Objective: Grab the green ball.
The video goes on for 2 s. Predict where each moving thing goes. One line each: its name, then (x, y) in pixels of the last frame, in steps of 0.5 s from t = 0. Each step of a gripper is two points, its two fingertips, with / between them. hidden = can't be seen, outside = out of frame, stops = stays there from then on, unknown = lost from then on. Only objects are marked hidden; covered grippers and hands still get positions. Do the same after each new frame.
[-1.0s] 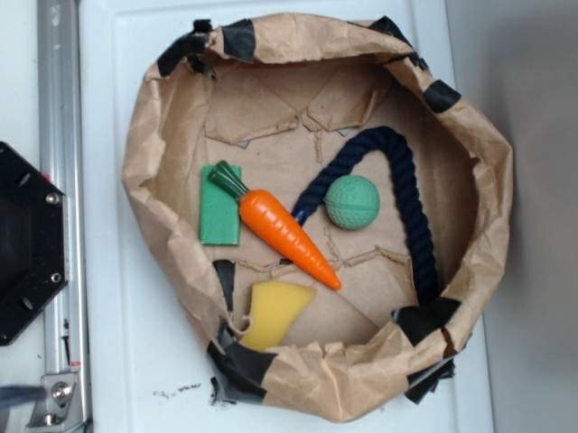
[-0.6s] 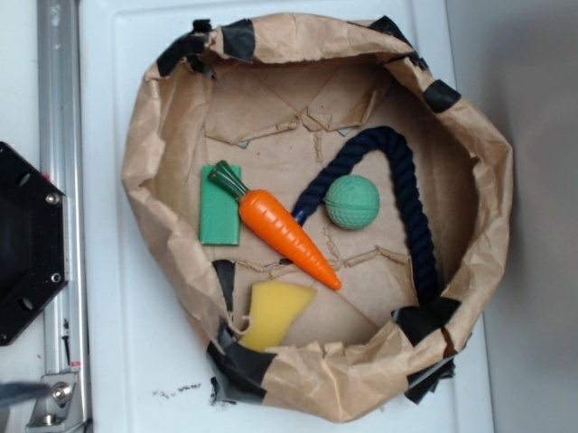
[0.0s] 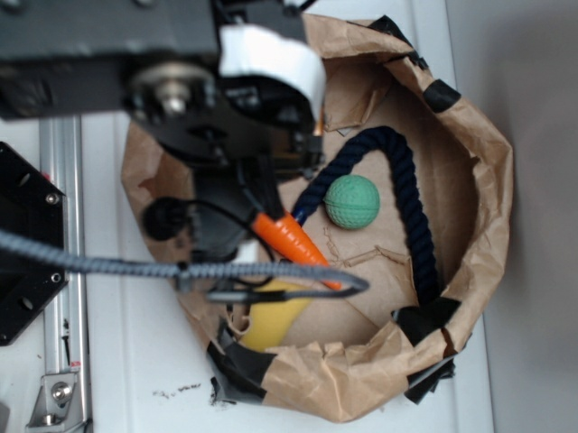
green dimpled ball: (352, 202) hidden (366, 198) hidden hidden
black robot gripper: (244, 221)/(244, 95) (300, 236)/(300, 129) (359, 226)/(366, 162) (323, 222)/(326, 142) (286, 218)/(287, 121)

